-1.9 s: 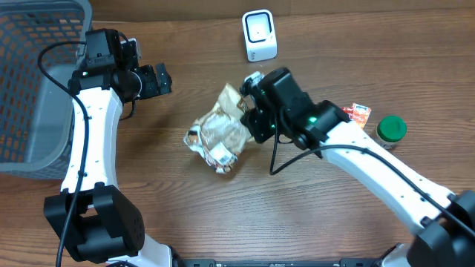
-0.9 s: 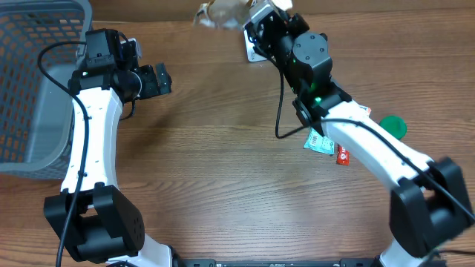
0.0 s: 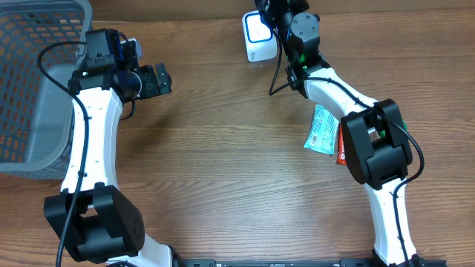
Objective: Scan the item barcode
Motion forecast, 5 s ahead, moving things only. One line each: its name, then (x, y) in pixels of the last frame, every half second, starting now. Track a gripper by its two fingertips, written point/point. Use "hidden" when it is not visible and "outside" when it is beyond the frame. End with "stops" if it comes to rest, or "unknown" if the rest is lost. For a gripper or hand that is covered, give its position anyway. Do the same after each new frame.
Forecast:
beige and clear snack pouch: hidden (245, 1) (239, 1) (240, 2) (241, 3) (239, 33) (268, 43) (312, 131) (318, 135) stops
robot's right gripper: outside outside outside (268, 11)/(273, 8) (262, 13)/(267, 9) (260, 26)/(265, 21) (298, 41)/(305, 37) (330, 116)/(336, 113) (329, 107)/(366, 101) stops

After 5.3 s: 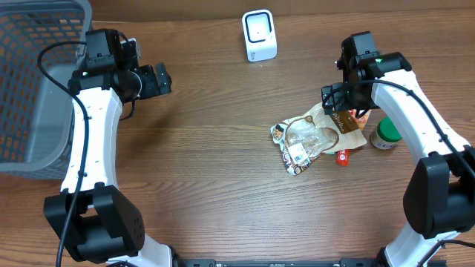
robot's right gripper: (329, 107)/(366, 102) (329, 107)/(366, 102) (329, 107)/(366, 102) (343, 83)/(387, 78) (403, 101)/(465, 95) (417, 150)/outside (386, 151)/(438, 140) (365, 147)/(407, 140) (356, 153)/(394, 148) stops

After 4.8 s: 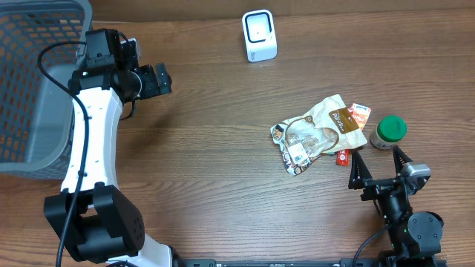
robot's left gripper: (135, 90)/(169, 81) (135, 90)/(169, 80) (95, 75)/(147, 70) (86, 97)/(143, 93) (129, 156)/(173, 152) (131, 158)/(176, 159) (118, 151)/(175, 164) (131, 143)/(177, 150) (135, 148)/(175, 147) (141, 160)/(178, 155) (139, 160)/(177, 155)

